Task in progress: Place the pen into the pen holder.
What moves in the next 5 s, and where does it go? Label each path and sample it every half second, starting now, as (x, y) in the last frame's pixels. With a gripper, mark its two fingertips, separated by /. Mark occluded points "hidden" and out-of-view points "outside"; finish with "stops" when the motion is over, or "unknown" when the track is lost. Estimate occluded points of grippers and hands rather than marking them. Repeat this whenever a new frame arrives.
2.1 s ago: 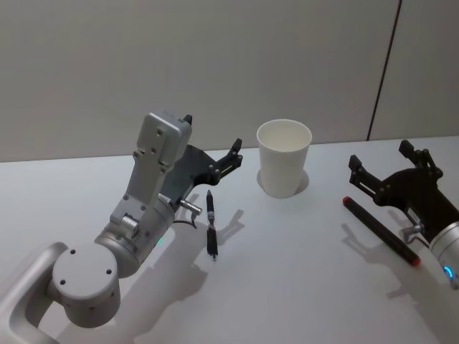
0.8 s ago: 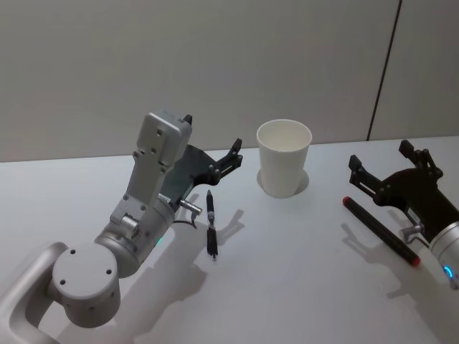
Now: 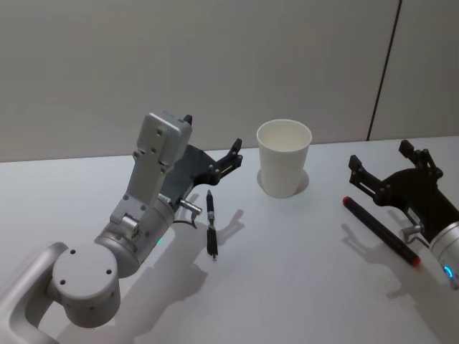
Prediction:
robot's right gripper: (353, 159)/(402, 144) (353, 159)/(402, 144) (350, 168)/(399, 150) (369, 186)/(419, 168) (382, 197)/(431, 180) (369, 207)/(415, 188) (363, 219)/(408, 202) (361, 227)/(405, 211) (359, 230)/(402, 215) (360, 230)/(396, 217) (362, 229)/(393, 218)

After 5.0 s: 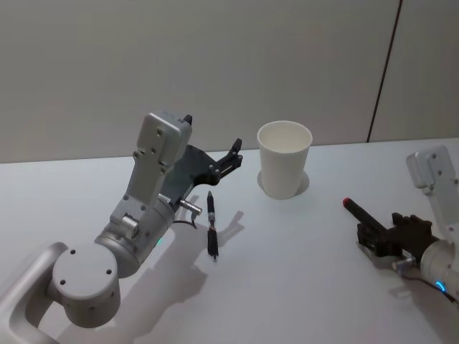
black marker with red ends: (381, 231) (381, 231) (382, 231) (383, 227) (382, 216) (382, 180) (360, 138) (338, 97) (314, 73) (292, 75) (280, 81)
robot's right gripper: (362, 229)/(393, 218) (364, 227)/(391, 218) (367, 225)/(386, 219) (372, 222)/(381, 219) (372, 207)/(380, 204) (373, 172)/(382, 169) (368, 123)/(377, 120) (337, 76)/(346, 72) (306, 69)/(315, 65) (284, 71)/(292, 66) (273, 77)/(280, 72)

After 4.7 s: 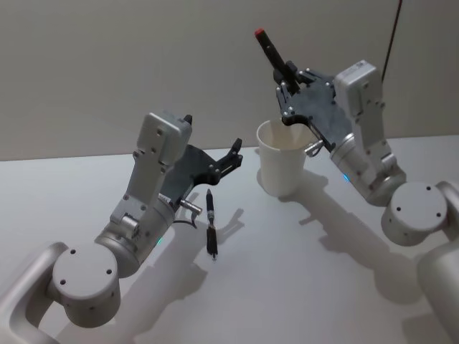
black marker with red ends: (285, 75) (278, 85) (266, 91) (265, 117) hidden hidden hidden (296, 140) stops
robot's right gripper: (278, 71)/(286, 66) (271, 82)/(278, 76) (259, 89)/(266, 83) (249, 95)/(258, 88) (238, 102)/(262, 82) (233, 101)/(272, 71) (255, 90)/(298, 62) (270, 96)/(315, 70) (306, 114)/(352, 93) (334, 135)/(382, 118) (352, 157)/(401, 142)

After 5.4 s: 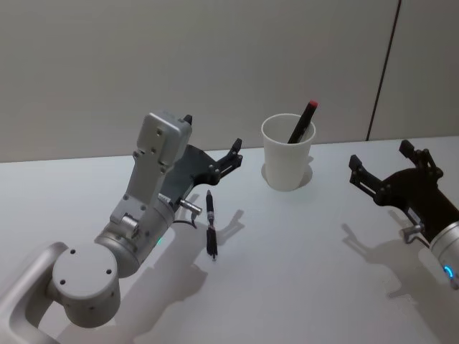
robot's left gripper: (190, 121)/(236, 144) (190, 124)/(236, 147) (183, 141)/(229, 163) (185, 164)/(231, 185) (193, 181)/(238, 199) (188, 192)/(233, 204) (180, 201)/(225, 209) (184, 207)/(228, 214) (185, 209)/(230, 218) (185, 215)/(231, 224) (190, 219)/(235, 229)

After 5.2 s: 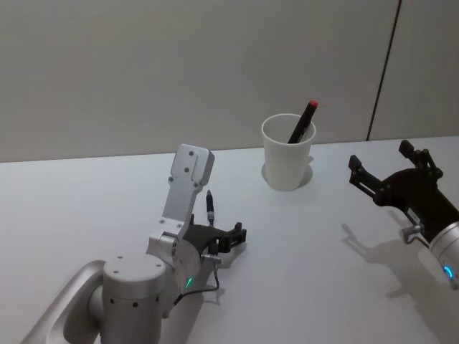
black ballpoint pen: (212, 225) (212, 225) (212, 225) (212, 225) (212, 225) (214, 225) (217, 223) (215, 216) (213, 209) (200, 173) (207, 136)
robot's left gripper: (192, 220)/(237, 230) (196, 223)/(240, 234) (199, 224)/(238, 234) (205, 226)/(233, 233) (207, 227)/(231, 233) (209, 227)/(228, 232) (213, 229)/(223, 231) (214, 229)/(221, 230) (206, 212)/(213, 214) (193, 177)/(201, 179) (201, 146)/(208, 147)

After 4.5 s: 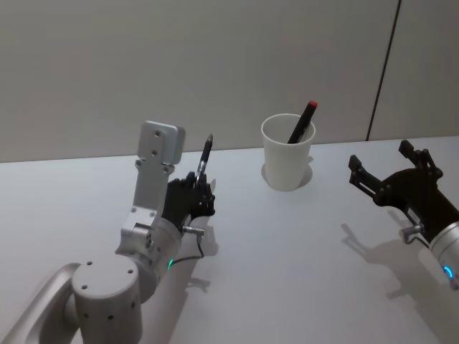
black ballpoint pen: (200, 173) (207, 136) (238, 125) (268, 127) (297, 137) (326, 146) (334, 150) stops
robot's left gripper: (193, 177)/(201, 179) (201, 146)/(208, 147) (227, 133)/(234, 135) (266, 137)/(273, 140) (304, 150)/(310, 154) (319, 156)/(325, 161) (324, 158)/(329, 163) stops
robot's right gripper: (353, 159)/(402, 144) (353, 159)/(402, 144) (353, 159)/(402, 144) (353, 159)/(402, 144) (353, 159)/(402, 144) (350, 159)/(398, 144) (357, 165)/(401, 152) (389, 174)/(424, 168) (395, 162)/(419, 165) (377, 142)/(393, 150) (364, 126)/(382, 137)

